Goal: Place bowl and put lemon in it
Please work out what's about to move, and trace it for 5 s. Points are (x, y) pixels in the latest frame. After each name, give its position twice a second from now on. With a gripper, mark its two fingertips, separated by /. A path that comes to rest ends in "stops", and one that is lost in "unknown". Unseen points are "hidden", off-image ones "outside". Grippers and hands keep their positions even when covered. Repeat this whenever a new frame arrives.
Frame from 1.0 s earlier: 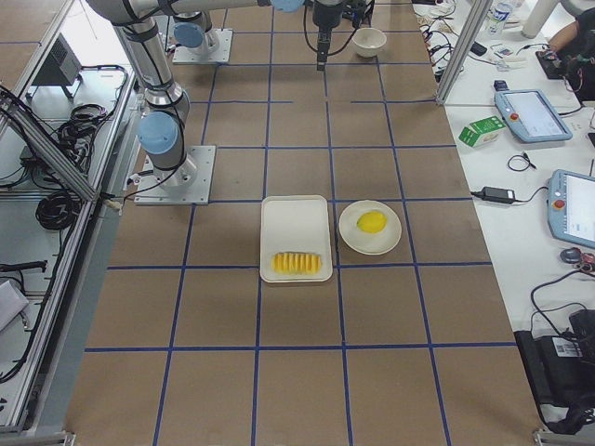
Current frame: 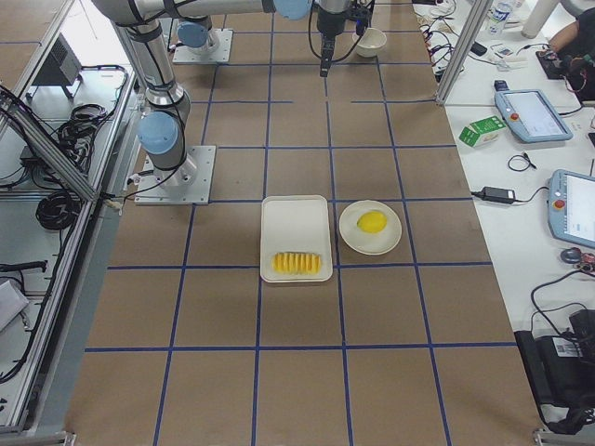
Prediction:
white bowl: (369, 42) hidden hidden (369, 42) (368, 43) (364, 45) (355, 57) (344, 69) (333, 81) (331, 86) (330, 90)
yellow lemon: (372, 221) (372, 221) (372, 221) (372, 221) (372, 221) (372, 221) (372, 218) (370, 203) (369, 188) (362, 148) (354, 101)
left gripper: (324, 76)/(324, 71) (347, 116)/(347, 110) (369, 156)/(370, 148) (378, 189)/(378, 180) (381, 213)/(381, 202) (379, 225)/(379, 213) (377, 228)/(376, 215) (374, 212)/(374, 199) (372, 196)/(371, 184) (364, 155)/(364, 144) (355, 107)/(355, 97)
right gripper: (360, 34)/(360, 30) (366, 31)/(366, 27) (371, 29)/(371, 25) (369, 37)/(369, 33) (366, 42)/(367, 37) (361, 43)/(361, 39) (353, 54)/(353, 50) (343, 66)/(343, 61) (333, 77)/(333, 73) (333, 75)/(333, 70) (334, 69)/(334, 64)

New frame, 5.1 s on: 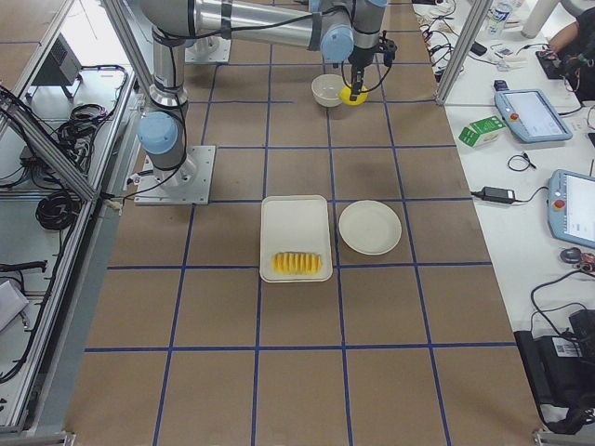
yellow lemon: (353, 95) (344, 88) (335, 81) (330, 81) (328, 85) (328, 91) stops
left gripper: (353, 100)/(354, 90) (344, 94)/(345, 84) (335, 87)/(335, 77) (330, 86)/(330, 77) (327, 91)/(328, 81) (327, 94)/(327, 85) (332, 93)/(332, 84) (328, 90)/(328, 82) (320, 86)/(320, 79) (313, 84)/(314, 78) (313, 87)/(314, 81)

